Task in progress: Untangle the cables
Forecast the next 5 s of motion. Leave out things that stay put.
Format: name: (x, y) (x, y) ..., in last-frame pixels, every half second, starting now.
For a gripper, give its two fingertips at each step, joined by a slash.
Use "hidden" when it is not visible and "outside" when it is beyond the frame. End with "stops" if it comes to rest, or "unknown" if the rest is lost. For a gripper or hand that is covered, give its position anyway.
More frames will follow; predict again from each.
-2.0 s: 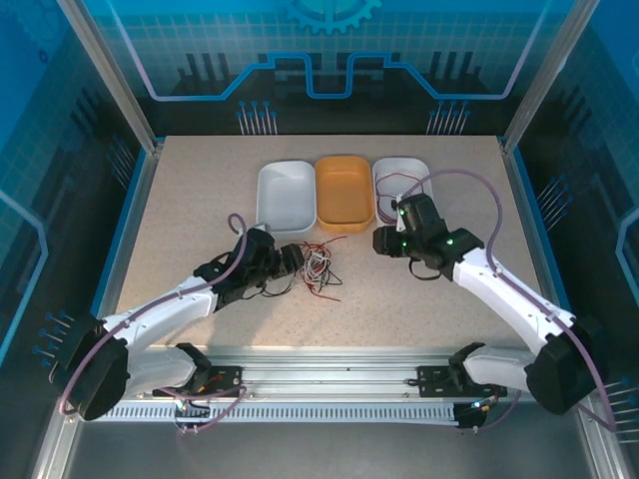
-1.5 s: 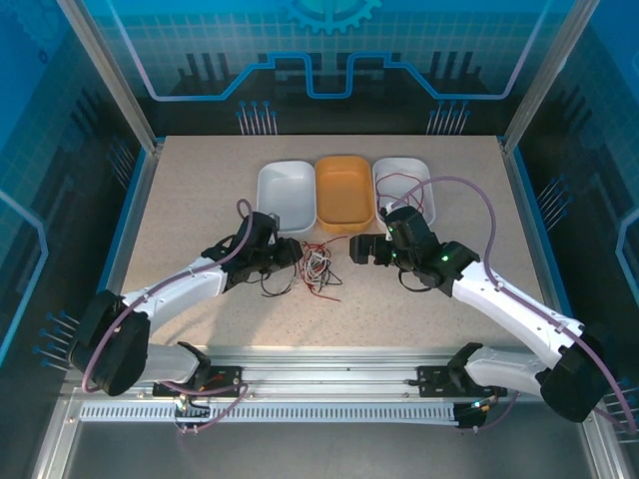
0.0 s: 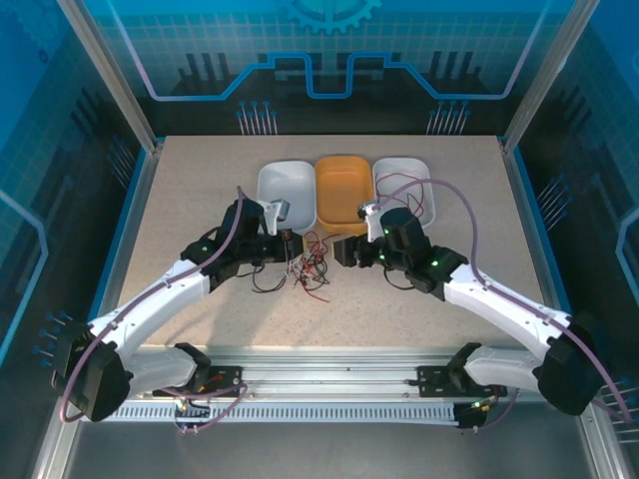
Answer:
red cable: (315, 253) (320, 253) (321, 250) (332, 228) (374, 175) (403, 163) (404, 183) (403, 187) (402, 191) stops
red cable: (310, 273) (321, 275) (324, 274) (328, 273) (332, 275) stops
white cable: (304, 263) (311, 265) (314, 265) (319, 266) (326, 271) stops
robot's left gripper: (305, 245)/(305, 245) (312, 242)/(312, 242) (310, 240)/(310, 240) (286, 237)/(308, 237) (269, 246)/(299, 241) (268, 253)/(297, 247) (272, 254)/(301, 247) (276, 255)/(303, 249) (276, 256)/(304, 250) (277, 258)/(305, 250) (288, 265)/(315, 258)
robot's right gripper: (335, 246)/(355, 239) (320, 252)/(332, 246) (329, 242)/(334, 241) (347, 225)/(348, 225) (393, 175)/(393, 175) (424, 167)/(424, 167) (424, 188)/(424, 188) (422, 183)/(430, 186) (419, 188)/(432, 190) (393, 202)/(423, 204) (360, 258)/(395, 253)

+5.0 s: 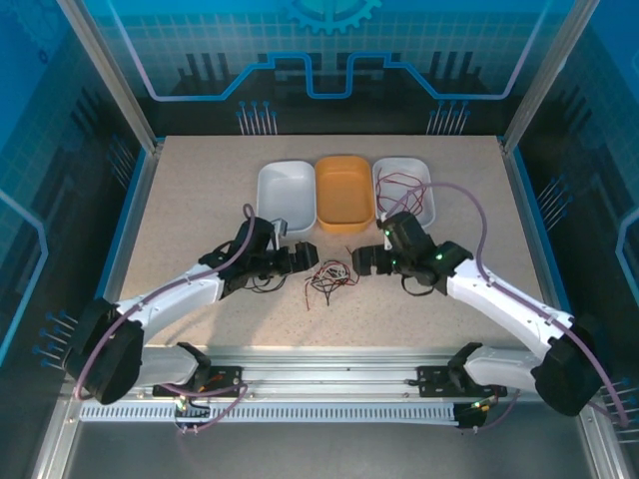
red cable: (332, 275) (332, 275) (332, 275) (333, 277) (333, 278) (333, 278) (333, 278) (333, 278) (333, 278) (334, 278) (344, 264)
black cable: (307, 276) (307, 276) (307, 276) (307, 277) (308, 277) (309, 277) (309, 277) (309, 277) (309, 277) (309, 277) (316, 268)
robot's left gripper: (288, 265)/(316, 258) (294, 277)/(316, 268) (297, 279)/(313, 272) (302, 278)/(313, 273) (300, 284)/(312, 280) stops
robot's right gripper: (359, 259)/(394, 254) (342, 268)/(360, 261) (332, 264)/(346, 256) (332, 273)/(343, 263) (341, 262)/(355, 255) (352, 258)/(367, 253) (342, 256)/(359, 252) (351, 255)/(358, 253) (355, 256)/(360, 254) (361, 252)/(361, 252) (368, 219)/(368, 219)

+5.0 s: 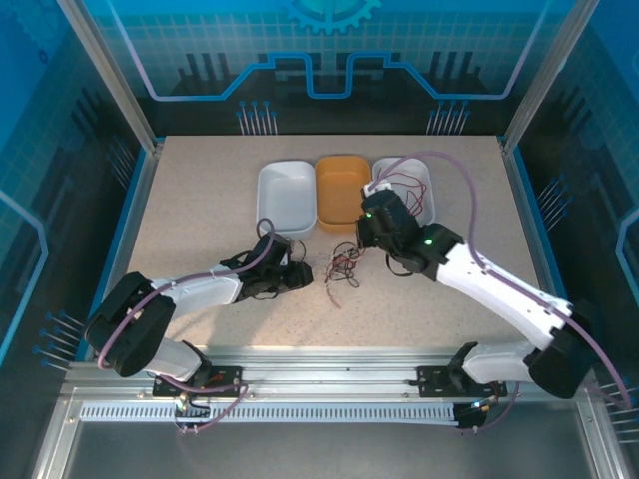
red cable: (344, 264) (368, 247) (347, 242) (344, 239) (341, 237) (338, 234) (334, 229) (332, 224) (340, 214) (351, 198) (365, 189)
black cable: (316, 268) (332, 266) (315, 261) (314, 261) (313, 261) (312, 261) (309, 259) (306, 259) (305, 264) (307, 266) (304, 274)
white cable: (336, 267) (359, 268) (337, 266) (338, 266) (338, 266) (338, 266) (338, 266) (337, 265) (337, 265) (337, 268) (338, 282)
robot's left gripper: (298, 282)/(309, 278) (293, 264)/(316, 261) (291, 265)/(319, 266) (298, 261)/(327, 264) (311, 252)/(339, 258) (304, 250)/(322, 252) (306, 249)/(328, 253) (314, 258)/(320, 259) (311, 270)/(317, 270) (311, 272)/(315, 272) (306, 280)/(309, 280)
robot's right gripper: (368, 219)/(368, 219) (366, 193)/(366, 193) (354, 191)/(354, 191) (339, 194)/(339, 194) (331, 188)/(331, 188) (332, 183)/(332, 183) (328, 179)/(328, 179) (336, 172)/(336, 172) (358, 145)/(358, 145) (383, 114)/(383, 114) (415, 90)/(415, 90)

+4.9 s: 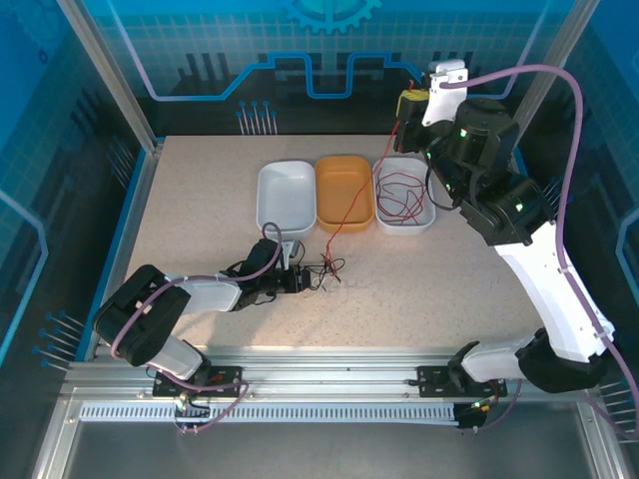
red cable: (362, 192) (373, 181) (369, 180) (414, 167) (415, 154) (416, 149) (416, 141) (416, 131) (414, 131) (417, 130) (423, 128)
robot's left gripper: (306, 279)/(310, 279) (302, 279)/(306, 279) (299, 280)/(304, 280) (296, 281)/(306, 281) (289, 269)/(316, 269) (274, 256)/(303, 256) stops
robot's right gripper: (408, 96)/(408, 96) (439, 63)/(439, 63) (445, 35)/(445, 35) (468, 13)/(468, 13) (469, 22)/(469, 22) (448, 34)/(448, 34) outside (458, 4)/(458, 4) (456, 1)/(456, 1) outside outside

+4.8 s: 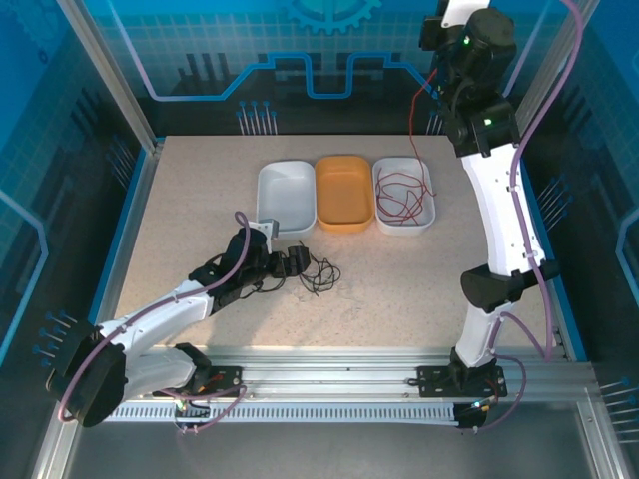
red cable: (420, 129) (428, 127) (436, 125) (430, 120) (421, 132) (418, 142) (409, 166) (405, 179) (401, 188) (405, 188) (410, 193)
robot's right gripper: outside outside outside outside outside outside (445, 24)/(445, 24) (441, 68)/(441, 68) (441, 104)/(441, 104) (454, 120)/(454, 120) (458, 163)/(458, 163)

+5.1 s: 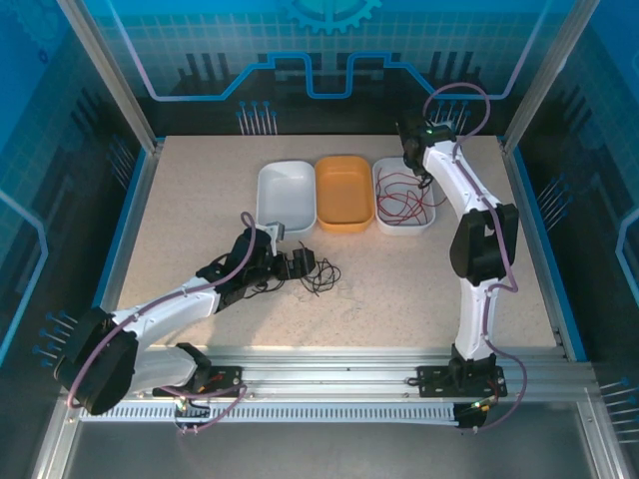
robot's right gripper: (455, 167)/(455, 167) (415, 146)/(415, 146) (413, 160)/(416, 160) (411, 172)/(423, 172) (412, 169)/(428, 168) (403, 190)/(417, 188) (410, 178)/(410, 178) (414, 197)/(414, 197) (409, 196)/(409, 196) (408, 201)/(415, 201) (397, 178)/(424, 179)

